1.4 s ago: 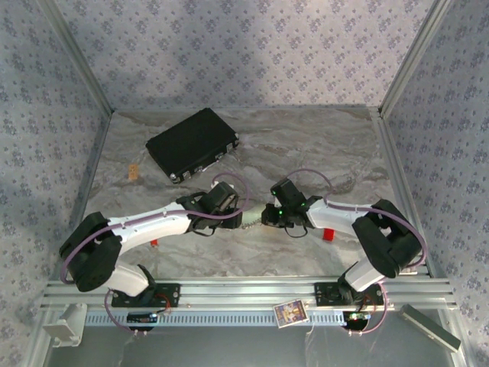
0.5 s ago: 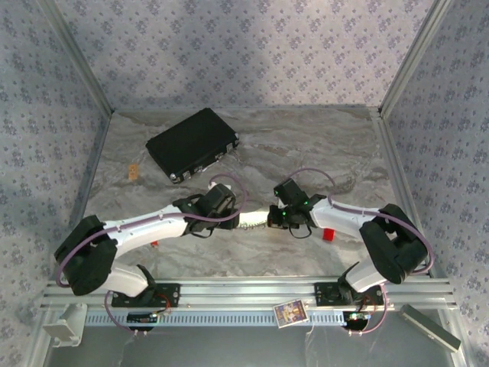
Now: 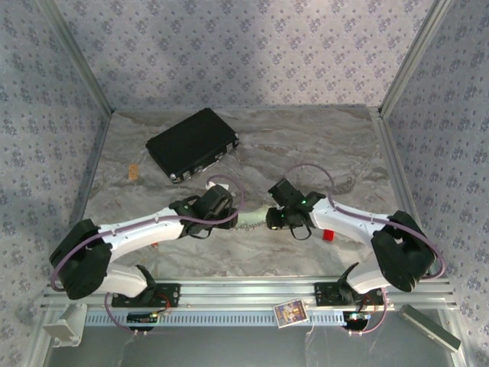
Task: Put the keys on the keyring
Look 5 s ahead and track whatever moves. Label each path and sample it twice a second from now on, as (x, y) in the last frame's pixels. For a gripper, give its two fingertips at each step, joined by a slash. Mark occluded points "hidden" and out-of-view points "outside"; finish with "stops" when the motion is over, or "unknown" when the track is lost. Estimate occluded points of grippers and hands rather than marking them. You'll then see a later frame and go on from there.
metal plate with keyrings: (252, 217) (248, 218) (243, 220) (245, 217) (251, 213) (257, 208) (250, 216) (243, 225) (241, 228) stops
robot's left gripper: (220, 214)/(233, 216) (215, 210)/(229, 211) (211, 208)/(225, 210) (210, 208)/(224, 209) (206, 201)/(221, 204) (194, 179)/(210, 185) (208, 180)/(216, 188) (230, 208)/(234, 217) (233, 210)/(236, 220) (234, 214)/(237, 221) (236, 219)/(236, 219)
robot's right gripper: (271, 222)/(279, 221) (262, 221)/(268, 217) (264, 224)/(269, 220) (267, 222)/(267, 222) (262, 210)/(263, 210) (258, 191)/(258, 191) (249, 197)/(249, 197) (243, 210)/(243, 210) (240, 218)/(240, 218) stops

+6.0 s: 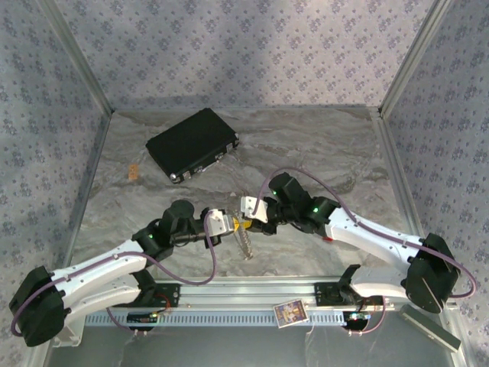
metal plate with keyrings: (242, 234) (243, 233) (241, 232) (231, 222) (195, 193) (157, 181) (151, 185) (149, 182) (150, 182) stops
robot's left gripper: (238, 224)/(238, 224) (238, 222)/(239, 225) (239, 223)/(239, 223) (224, 207)/(224, 207) (180, 178)/(180, 178) (150, 175)/(150, 175) (136, 171)/(136, 171) stops
robot's right gripper: (243, 224)/(243, 218) (243, 222)/(243, 222) (242, 222)/(242, 222) (252, 210)/(254, 202) (235, 225)/(237, 218) (189, 241)/(191, 234) (157, 247)/(157, 238) (156, 250)/(154, 241) (157, 251)/(155, 243) (155, 246)/(155, 245) (169, 249)/(169, 249)

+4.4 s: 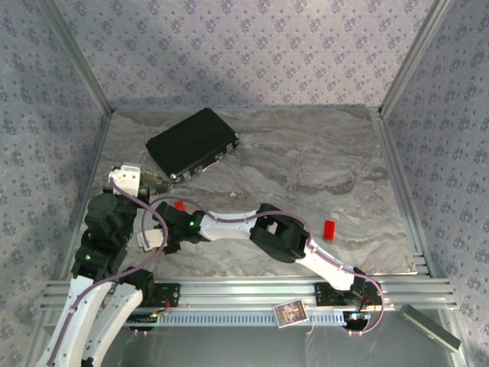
metal plate with keyrings: (151, 181) (152, 179) (153, 177) (162, 171) (162, 171) (162, 171) (164, 173) (197, 193) (220, 204) (229, 212) (227, 211)
red-headed key: hidden hidden hidden (199, 254) (199, 254) (199, 254) hidden (227, 245) (247, 239) (258, 237) (258, 237)
robot's left gripper: (137, 169)/(137, 169) (138, 169)/(138, 169) (140, 169)/(140, 169) (152, 168)/(152, 168) (154, 169)/(154, 169) (154, 169)/(154, 169) (157, 169)/(157, 169) (188, 177)/(188, 177) (217, 191)/(217, 191) (223, 198)/(223, 198) (221, 200)/(221, 200)
robot's right gripper: (155, 247)/(154, 244) (163, 248)/(163, 247) (205, 256)/(205, 255) (224, 255)/(224, 249) (207, 261)/(208, 252) (202, 258)/(203, 251) (207, 254)/(207, 254) (234, 246)/(234, 246) (254, 235)/(254, 235) (261, 238)/(261, 237) (261, 240)/(263, 238)

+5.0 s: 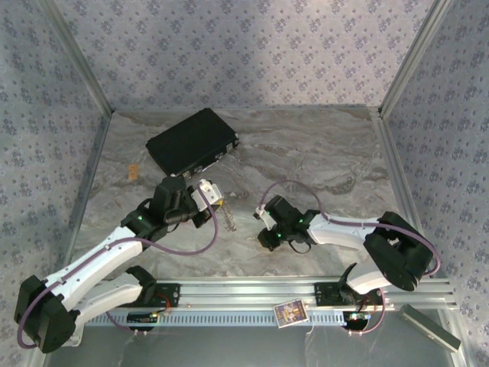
metal plate with keyrings: (227, 211) (226, 213) (227, 213) (228, 214) (231, 225) (232, 227) (232, 228) (233, 227) (233, 226) stops
red-headed key: (258, 237) (258, 237) (258, 238) (257, 237) (248, 219) (239, 219) stops
robot's left gripper: (221, 200)/(221, 200) (221, 200)/(221, 200) (221, 200)/(221, 200) (221, 200)/(221, 201) (226, 211)/(226, 211) (229, 216)/(229, 216) stops
robot's right gripper: (261, 240)/(263, 238) (261, 239)/(263, 238) (262, 239)/(262, 239) (257, 232)/(257, 232) (248, 218)/(248, 218) (238, 215)/(238, 214) (235, 216)/(236, 215) (234, 216)/(234, 215) (234, 213)/(234, 213) (234, 212)/(234, 212) (239, 214)/(242, 205)

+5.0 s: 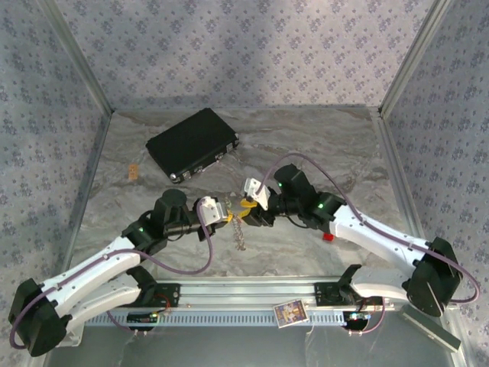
metal plate with keyrings: (236, 225) (239, 232) (241, 233) (241, 234) (242, 232) (239, 232) (241, 233) (244, 235) (245, 232) (238, 233) (239, 233)
red-headed key: (238, 222) (241, 227) (244, 229) stops
robot's left gripper: (231, 215)/(231, 215) (236, 220)/(236, 221) (238, 222)/(238, 222) (235, 217)/(237, 226) (234, 216)/(236, 224) (236, 220)/(237, 223) stops
robot's right gripper: (239, 214)/(242, 205) (244, 224)/(245, 216) (240, 225)/(240, 220) (243, 223)/(243, 223) (243, 221)/(243, 221) (241, 221)/(241, 221) (245, 223)/(245, 216) (244, 224)/(244, 218) (244, 223)/(244, 222) stops

